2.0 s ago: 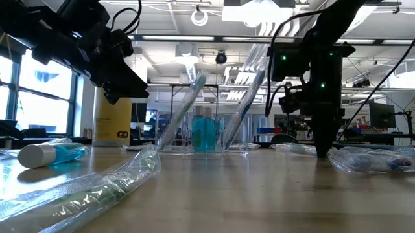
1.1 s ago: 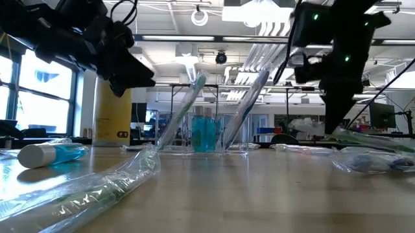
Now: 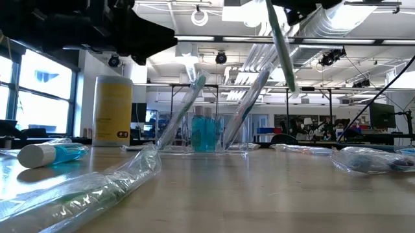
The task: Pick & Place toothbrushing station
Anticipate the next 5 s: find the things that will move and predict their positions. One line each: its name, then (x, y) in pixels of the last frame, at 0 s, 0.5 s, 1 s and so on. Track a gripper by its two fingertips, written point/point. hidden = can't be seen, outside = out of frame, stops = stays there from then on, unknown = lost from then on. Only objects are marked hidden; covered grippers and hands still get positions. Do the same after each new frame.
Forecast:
wrapped green toothbrush: (279, 41) (265, 48) (254, 54) (256, 56) (256, 58) (251, 62) (223, 51) (181, 45) (171, 73) (167, 97) (167, 101)
robot's left gripper: (177, 40)/(174, 33) (223, 17)/outside (246, 20)/(246, 1) (247, 18)/(249, 2) (247, 15)/(247, 12) (246, 17)/(246, 16) (231, 10)/(231, 9) (177, 7)/(177, 7) (176, 51)/(176, 51) (173, 67)/(173, 67) (177, 81)/(178, 79)
robot's right gripper: outside (247, 17)/(247, 17) (248, 26)/(247, 26) (249, 29)/(248, 29) (250, 31)/(250, 31) (256, 36)/(252, 41) (265, 34)/(251, 51) (271, 29)/(252, 47) (271, 29)/(252, 47) (269, 27)/(251, 45) (264, 46)/(247, 61)

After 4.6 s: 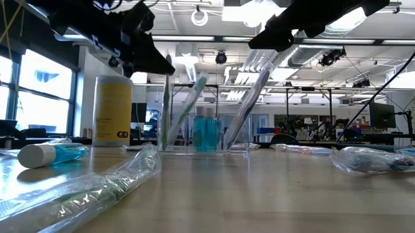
wrapped green toothbrush: (166, 102) (168, 101) (173, 102) (180, 104) (187, 106) stops
robot's left gripper: (173, 73)/(174, 72) (178, 79)/(179, 77) (177, 72)/(179, 70) (175, 76)/(179, 70) (170, 44)/(169, 37) (118, 43)/(99, 34) (106, 52)/(88, 41) (113, 56)/(99, 37) (76, 85)/(94, 50) (35, 134)/(77, 113) (38, 165)/(77, 157)
robot's right gripper: (267, 29)/(250, 46) (263, 48)/(246, 62) (266, 53)/(247, 66) (264, 50)/(246, 64) (266, 53)/(248, 66) (263, 49)/(245, 62) (257, 38)/(241, 54) (257, 39)/(241, 54) (261, 44)/(243, 59) (278, 40)/(252, 59) (276, 38)/(250, 57)

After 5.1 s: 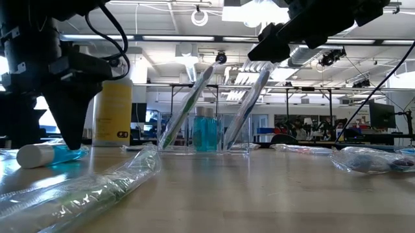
small blue mouthwash bottle: (53, 154) (44, 153) (41, 152) (130, 96) (205, 8) hidden hidden hidden hidden hidden hidden
robot's left gripper: (34, 168)/(72, 163) (37, 169)/(59, 168) (42, 168)/(52, 168) (132, 101)/(136, 100) (206, 13)/(210, 10) outside outside outside outside outside outside
robot's right gripper: (276, 37)/(250, 57) (276, 37)/(251, 57) (276, 37)/(251, 57) (288, 17)/(254, 44) (250, 21)/(231, 42) outside/(218, 5) outside outside outside outside outside

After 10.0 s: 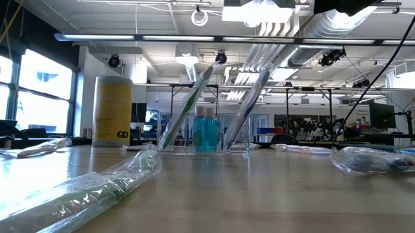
small blue mouthwash bottle: hidden hidden hidden hidden (244, 52) (229, 71) (226, 88) (225, 98) (225, 103) (225, 110) (222, 122)
clear acrylic organizer: (204, 133) (204, 133) (204, 133) (204, 133) (204, 133) (204, 133) (204, 133) (206, 133) (209, 133) (212, 134) (213, 134)
robot's left gripper: outside outside outside outside (178, 1)/outside (156, 28)/(144, 10) (161, 34)/(150, 17) (161, 35)/(150, 18) (161, 35)/(150, 18) (159, 37)/(149, 21) (157, 44)/(145, 29)
robot's right gripper: outside outside outside (268, 27)/(263, 32) (257, 62)/(255, 58) (242, 71)/(238, 65) (238, 83)/(233, 78) (235, 94)/(229, 89) (235, 92)/(227, 88) (236, 101)/(226, 97) (230, 104)/(219, 98)

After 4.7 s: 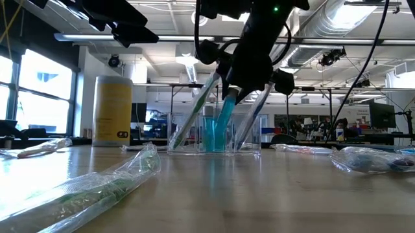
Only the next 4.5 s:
small blue mouthwash bottle: (226, 113) (219, 129) stops
robot's left gripper: (159, 38)/(148, 22) (157, 44)/(145, 29) (157, 44)/(145, 29) (157, 44)/(145, 29) (153, 49)/(141, 35) (151, 51)/(139, 37) (149, 55)/(136, 41) (148, 56)/(135, 41) (149, 66)/(137, 52) (154, 66)/(139, 49)
robot's right gripper: (236, 102)/(226, 98) (231, 106)/(219, 99) (232, 91)/(219, 83) (233, 69)/(222, 59) (231, 33)/(222, 20) outside outside (318, 30)/(325, 30) (323, 92)/(332, 91) (294, 120)/(302, 120)

